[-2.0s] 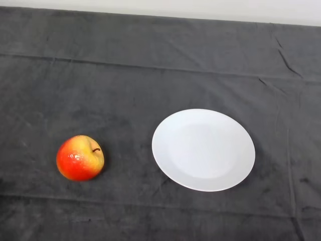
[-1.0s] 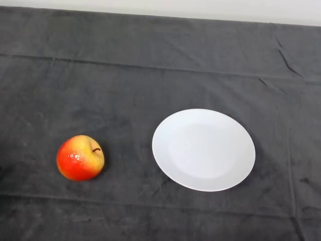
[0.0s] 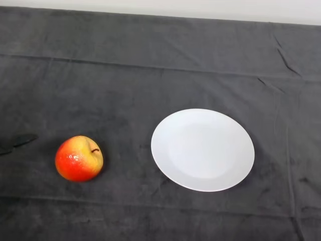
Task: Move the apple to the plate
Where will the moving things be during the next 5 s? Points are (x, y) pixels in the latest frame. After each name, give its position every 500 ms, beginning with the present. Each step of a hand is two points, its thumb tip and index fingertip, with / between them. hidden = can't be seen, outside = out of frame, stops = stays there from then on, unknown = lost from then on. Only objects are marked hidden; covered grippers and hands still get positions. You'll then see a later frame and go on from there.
red and yellow apple: (80, 158) (80, 158) (114, 175) (102, 217) (82, 214) (94, 218) (95, 216) (95, 216) (95, 216) (95, 216) (98, 214)
black robot hand: (38, 137)/(0, 63) (61, 144)/(0, 58) (92, 165)/(19, 66) (96, 182)/(43, 73) (88, 180)/(37, 63) (82, 182)/(32, 58) (90, 195)/(42, 61) (98, 227)/(72, 91) (103, 239)/(91, 103) (99, 240)/(102, 126) (101, 240)/(100, 134)

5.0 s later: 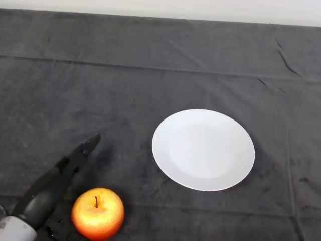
red and yellow apple: (98, 214) (104, 203) (104, 193) (108, 151) (130, 129) (153, 133) (172, 137) (184, 142) (195, 142) (197, 144) (197, 144)
black robot hand: (101, 240)/(100, 134) (110, 233)/(121, 173) (110, 222)/(121, 164) (114, 181)/(122, 122) (136, 159)/(142, 100) (158, 161)/(168, 105) (175, 164)/(189, 112) (185, 168)/(201, 119) (196, 167)/(213, 119) (194, 173)/(210, 98) (175, 162)/(184, 65)

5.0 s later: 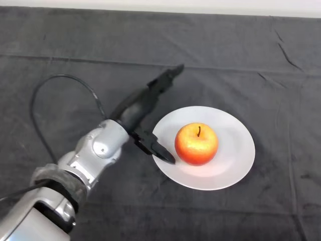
black robot hand: (175, 162)/(184, 65) (149, 125)/(132, 15) (104, 132)/(61, 19) (54, 119)/(0, 15) outside outside outside outside outside outside outside

